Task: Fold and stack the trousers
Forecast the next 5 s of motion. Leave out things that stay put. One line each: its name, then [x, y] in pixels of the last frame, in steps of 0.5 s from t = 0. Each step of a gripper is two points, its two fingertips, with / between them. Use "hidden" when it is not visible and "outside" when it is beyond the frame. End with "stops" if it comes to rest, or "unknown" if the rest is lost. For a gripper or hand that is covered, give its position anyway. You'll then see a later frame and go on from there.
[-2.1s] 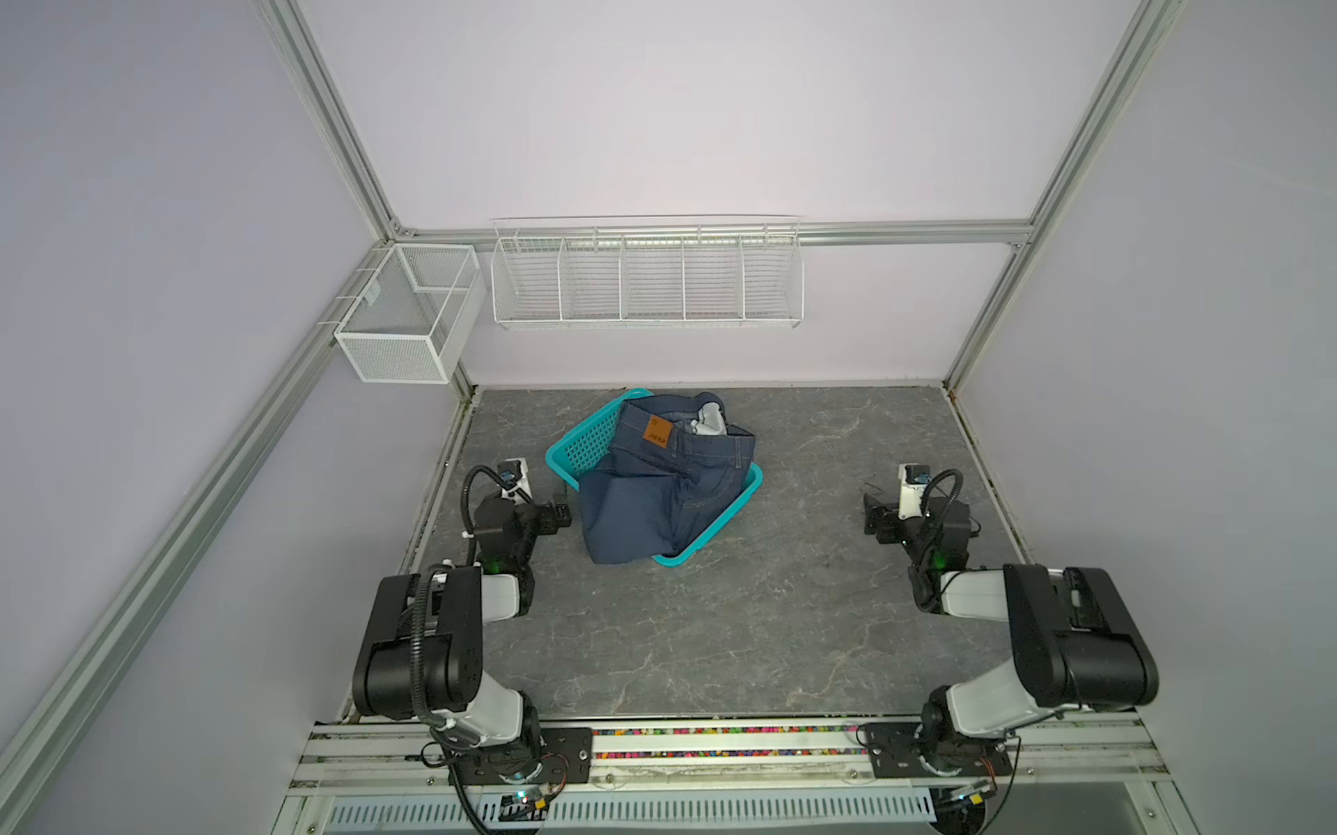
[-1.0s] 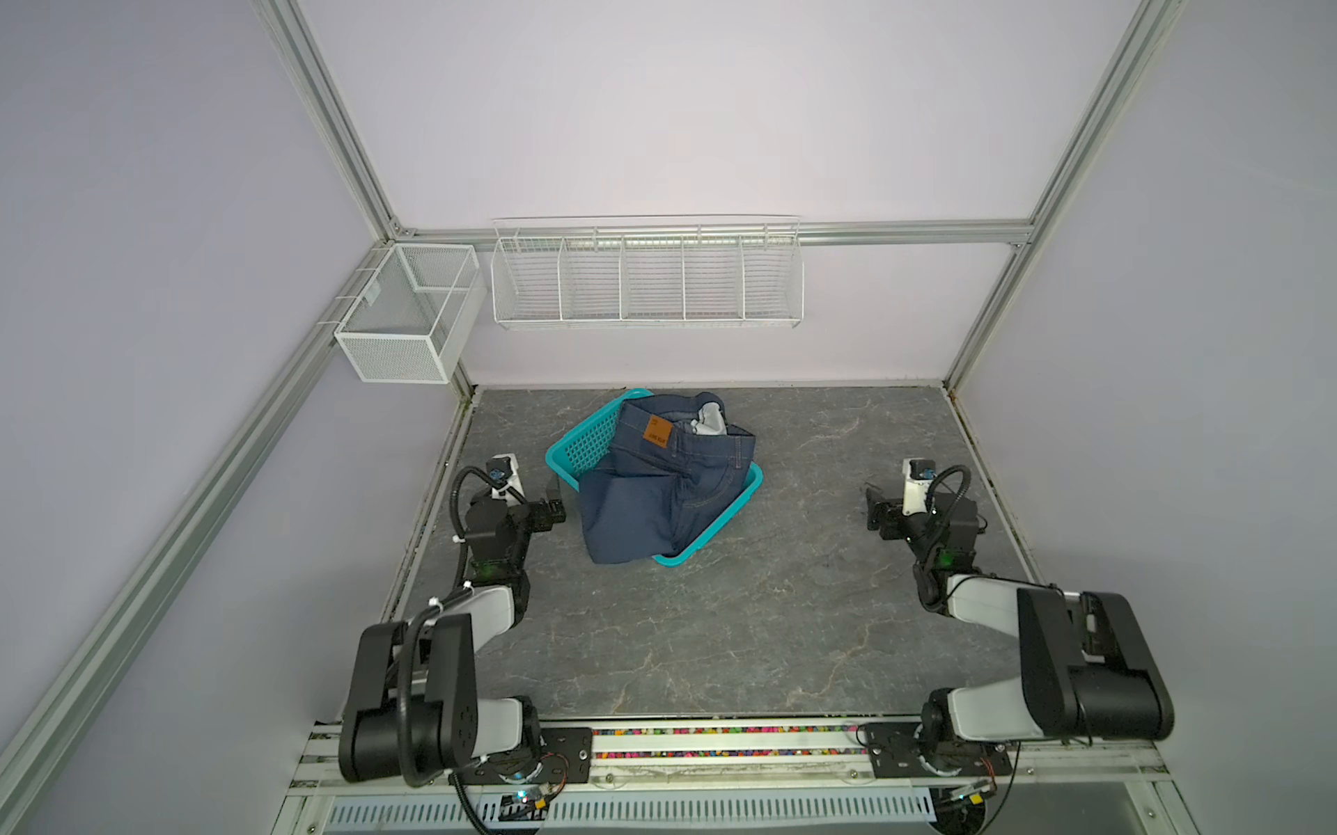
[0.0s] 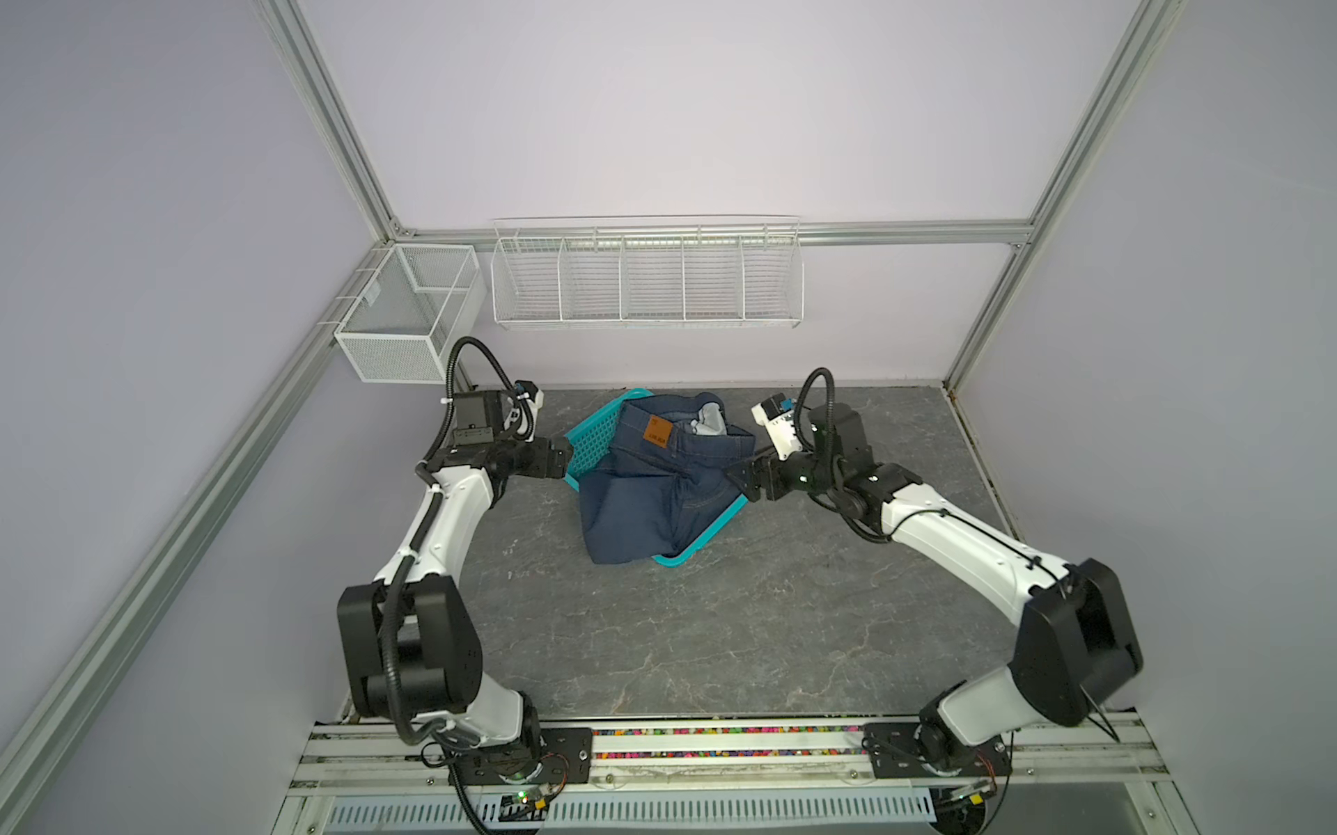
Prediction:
dark blue jeans: [662, 478] [662, 478] [659, 476] [652, 476] [657, 474] [725, 468] [822, 474] [829, 489] [794, 524] [767, 534] [759, 522]
teal plastic basket: [654, 476] [654, 476] [654, 476] [654, 476] [654, 474] [651, 474] [646, 472] [641, 457] stops
robot's left gripper: [523, 445]/[570, 451] [541, 432]/[575, 440] [562, 433]/[575, 437] [568, 433]/[575, 435] [567, 429]/[574, 430] [565, 427]/[574, 429] [564, 428]/[574, 430] [556, 428]/[565, 429] [552, 432]/[562, 432] stops
robot's right gripper: [724, 472]/[755, 456] [678, 483]/[717, 480] [670, 487]/[710, 488] [661, 486]/[689, 487] [678, 453]/[681, 453] [767, 389]/[770, 389] [925, 411]/[929, 411] [1006, 439]/[1011, 439] [842, 533]/[845, 531] [756, 541]/[782, 509] [730, 517]/[756, 494]

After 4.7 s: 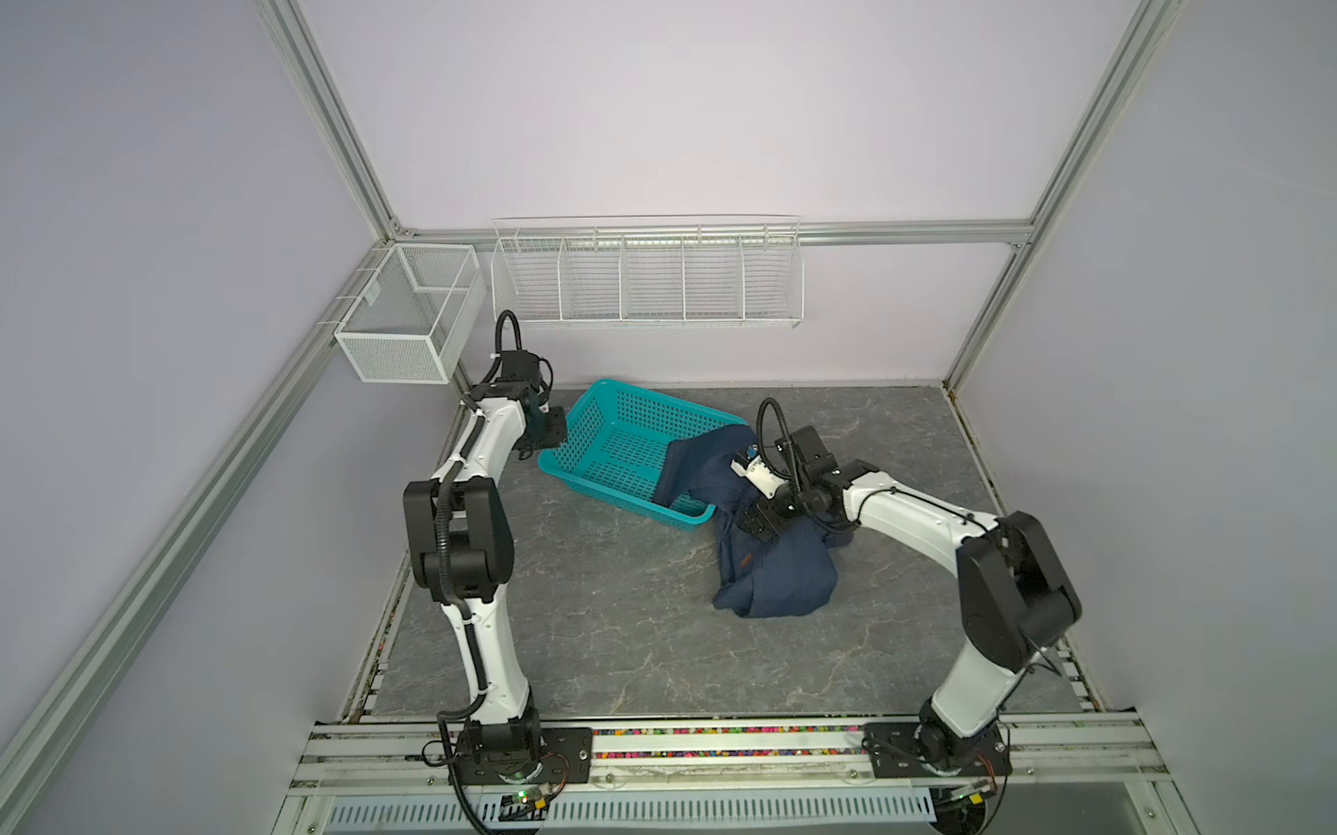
dark blue jeans: [760, 526] [758, 518] [784, 537] [798, 548] [800, 542] [807, 526] [797, 514] [776, 512] [773, 510] [791, 510] [797, 541]
teal plastic basket: [646, 451] [646, 451] [662, 461] [673, 468] [668, 461] [651, 440] [635, 423] stops
robot's left gripper: [549, 441]/[558, 440] [551, 432]/[557, 430] [551, 440]/[571, 435] [571, 438]/[596, 434] [582, 454]/[595, 453] [562, 447]/[571, 446] [551, 436]/[560, 433] [553, 435]/[563, 433] [557, 431]/[568, 428] [555, 428]/[566, 425] [547, 427]/[572, 421]
robot's right gripper: [740, 525]/[766, 498] [749, 510]/[762, 501] [812, 541]/[825, 537] [812, 551]/[823, 549] [811, 543]/[821, 541] [889, 533]/[901, 533] [851, 531]/[878, 526] [749, 491]/[774, 463] [710, 496]/[734, 467] [746, 465]/[750, 462] [726, 507]/[729, 499]

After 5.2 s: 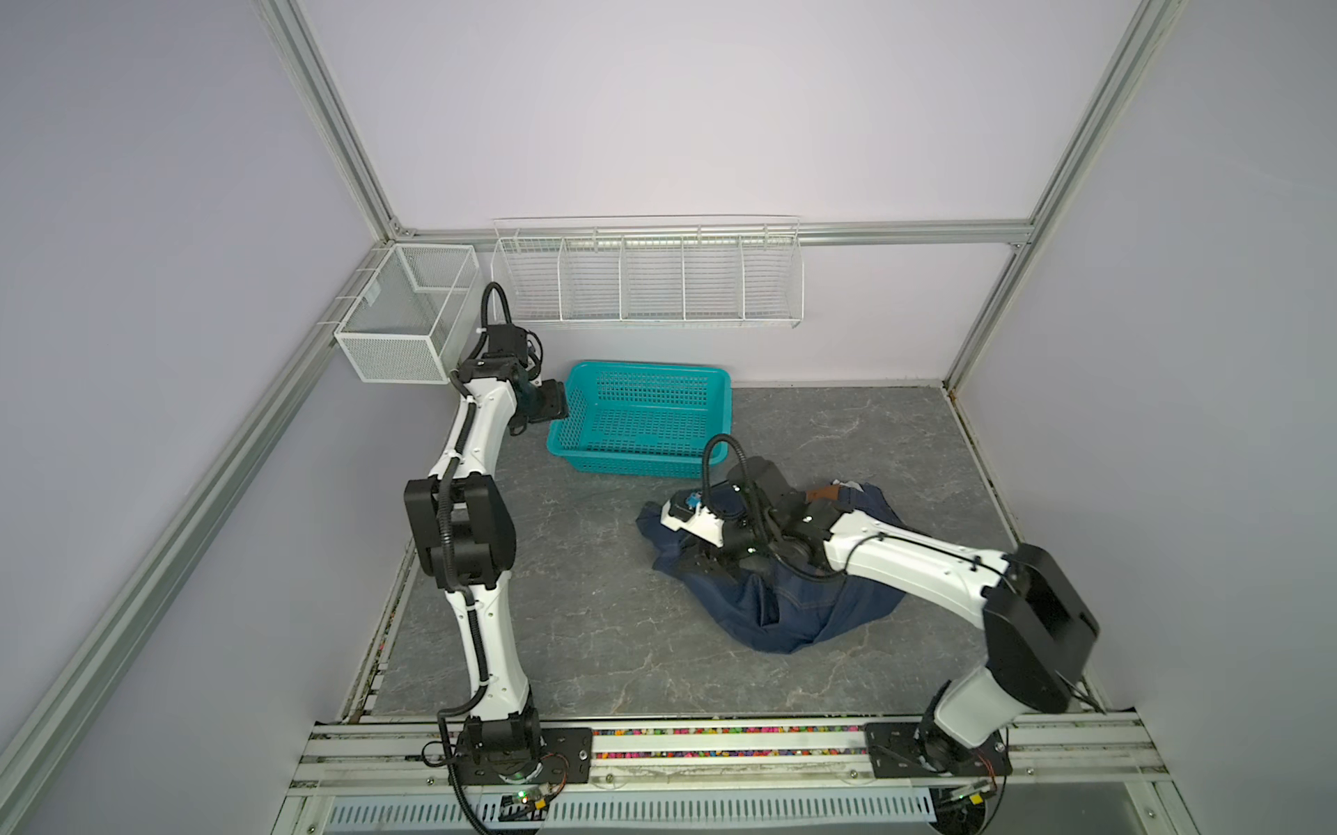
dark blue jeans: [785, 568] [760, 576] [760, 574] [762, 574] [762, 574] [771, 568] [770, 552] [755, 523] [752, 531] stops
robot's left gripper: [536, 416]/[568, 409] [534, 471]/[572, 462] [651, 520]/[687, 510] [681, 533]/[712, 523] [708, 523]/[711, 522] [691, 490]/[692, 489] [608, 474]/[609, 474] [505, 474]/[507, 473] [556, 509]/[557, 508] [581, 515]/[582, 515] [537, 540]/[538, 540]
robot's right gripper: [672, 568]/[674, 552] [721, 540]/[742, 500] [844, 510]/[893, 511] [793, 491]/[836, 479] [797, 512]/[817, 503] [830, 484]/[832, 483] [877, 446]/[879, 446] [936, 373]/[939, 373] [915, 446]/[917, 447] [907, 502]/[910, 503] [908, 476]/[950, 487]

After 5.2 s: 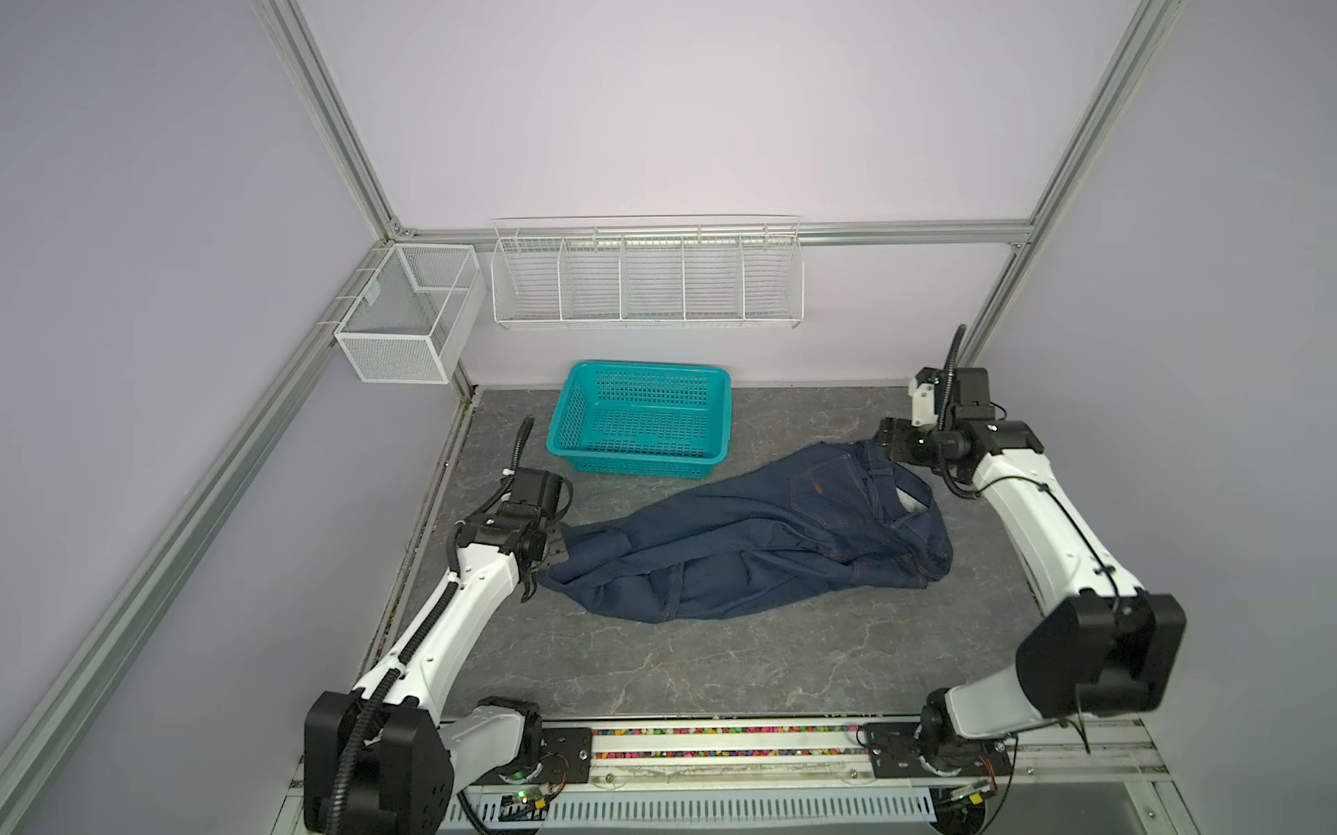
dark blue jeans: [758, 536] [748, 537] [741, 539] [736, 543] [732, 549] [734, 554] [731, 567] [722, 561] [712, 534] [721, 516] [752, 477]
robot's left gripper: [532, 553]/[533, 553] [507, 559]/[535, 548] [523, 533]/[562, 521] [546, 533]/[581, 521] [560, 540]/[582, 532] [565, 530]/[567, 530] [599, 562]/[601, 561] [619, 598]/[620, 597] [577, 541]/[578, 541] [496, 510]/[497, 509] [443, 441]/[444, 441]
robot's right gripper: [876, 441]/[917, 447] [826, 451]/[856, 450] [823, 460]/[826, 459] [840, 455]/[842, 455] [845, 479]/[847, 479] [854, 490]/[856, 490] [817, 576]/[818, 575] [789, 578]/[791, 578] [796, 517]/[798, 517] [872, 464]/[874, 464] [923, 400]/[925, 401]

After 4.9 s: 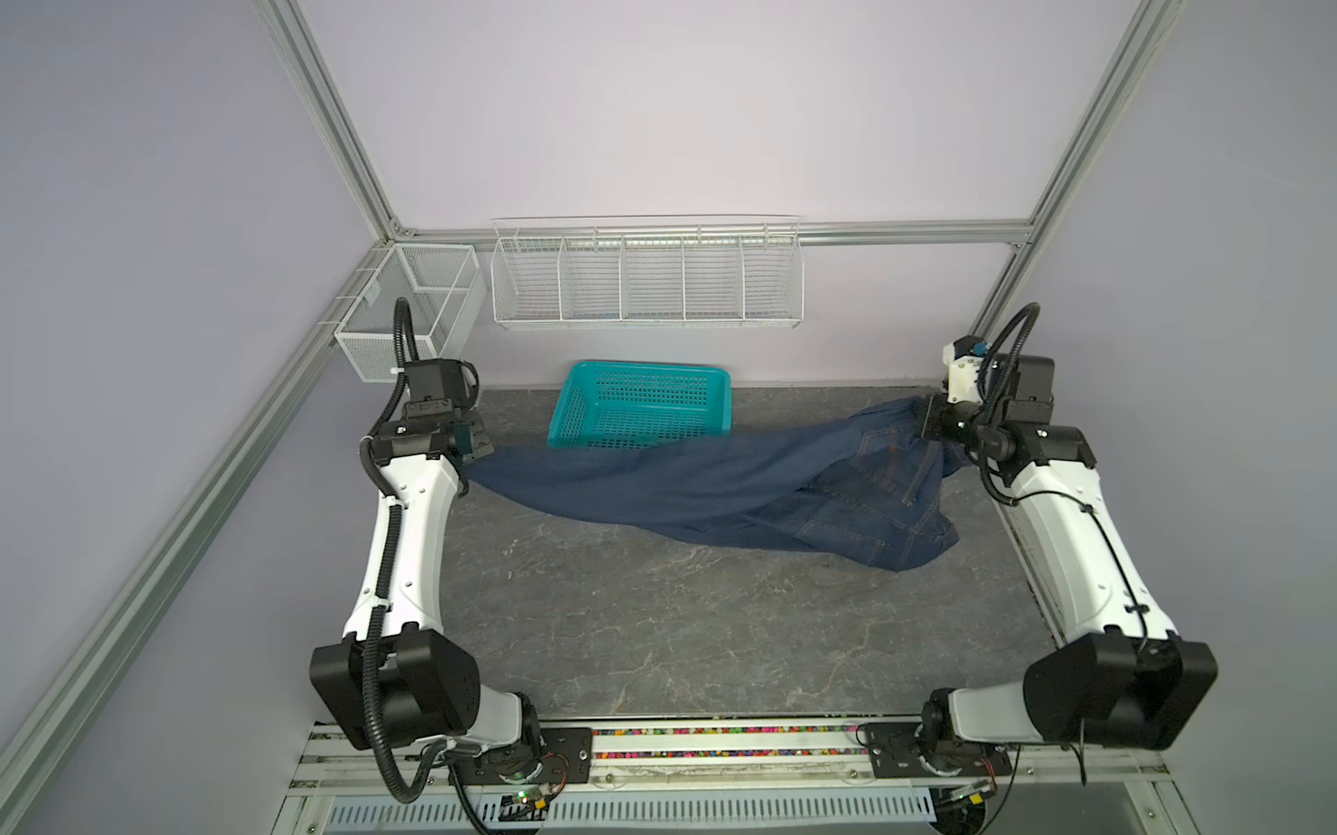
dark blue jeans: [752, 482] [731, 528] [721, 569] [721, 586] [717, 589] [716, 589] [716, 589] [712, 580] [712, 578] [713, 576] [711, 565]
robot's left gripper: [451, 448]/[452, 447] [456, 510]/[457, 509] [442, 540]/[443, 539] [437, 538]/[470, 518] [558, 560]/[592, 542] [677, 563]/[713, 563] [741, 573]/[769, 597] [753, 591]/[767, 623] [758, 601]/[763, 622] [755, 611]/[755, 613] [749, 607]/[750, 608]
robot's right gripper: [914, 407]/[916, 407] [894, 504]/[895, 503] [866, 603]/[867, 600] [830, 653]/[831, 605] [828, 550]/[857, 510] [881, 542]/[924, 562] [888, 566]/[923, 592] [897, 561]/[906, 567] [899, 550]/[904, 554] [905, 541]/[908, 543] [921, 475]/[924, 477]

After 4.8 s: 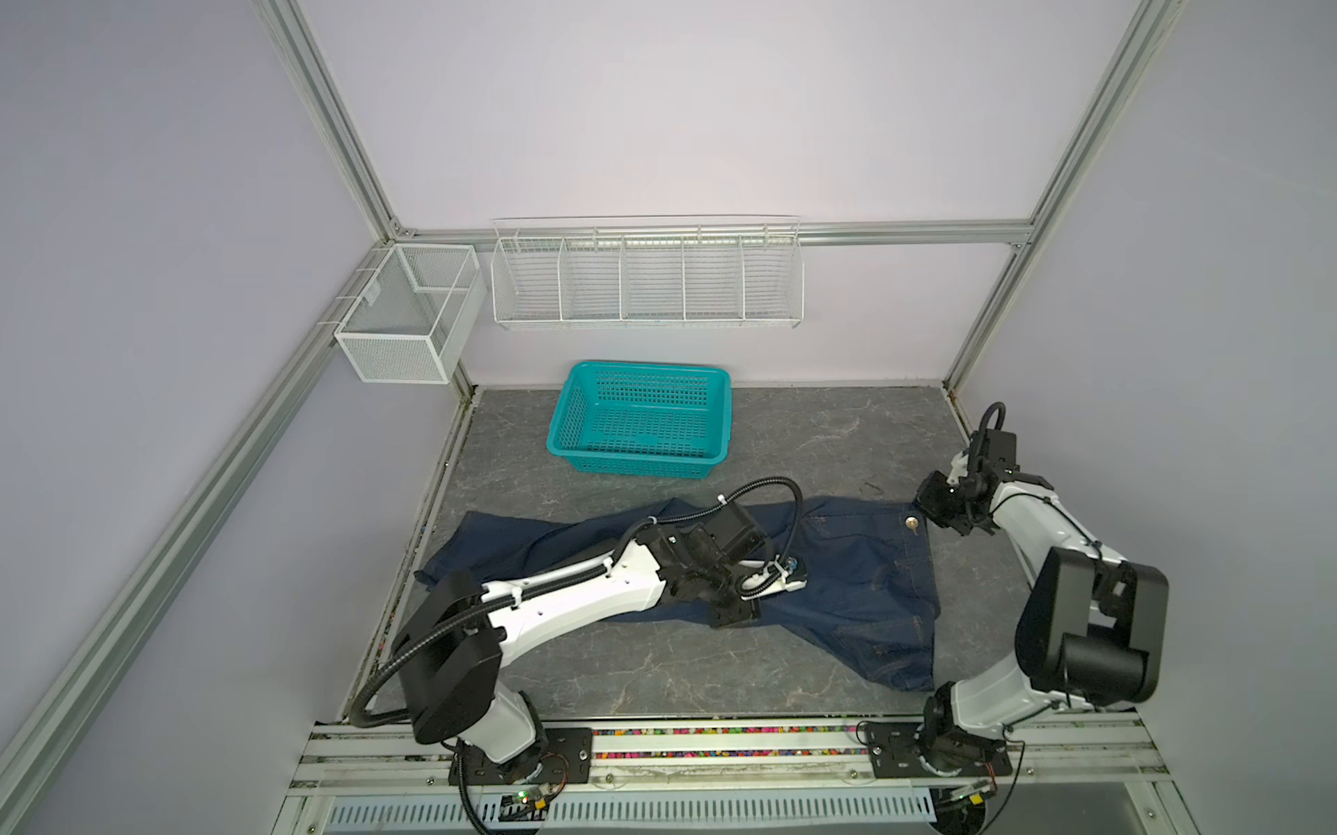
robot's left gripper: [756, 604]/[756, 605] [747, 617]/[747, 618] [746, 637]/[746, 639] [729, 613]/[738, 634] [757, 556]/[772, 577] [808, 518]/[828, 535] [819, 536]/[820, 536] [790, 513]/[804, 520] [783, 514]/[803, 523] [797, 525]/[799, 525] [785, 448]/[786, 448]
robot's right gripper: [917, 506]/[920, 508] [923, 425]/[927, 428] [896, 486]/[916, 498] [883, 565]/[912, 591] [869, 590]/[879, 596] [875, 604]/[877, 605] [883, 613]/[885, 614] [886, 609]/[888, 609] [882, 608]/[884, 609] [872, 603]/[874, 604] [891, 555]/[894, 556]

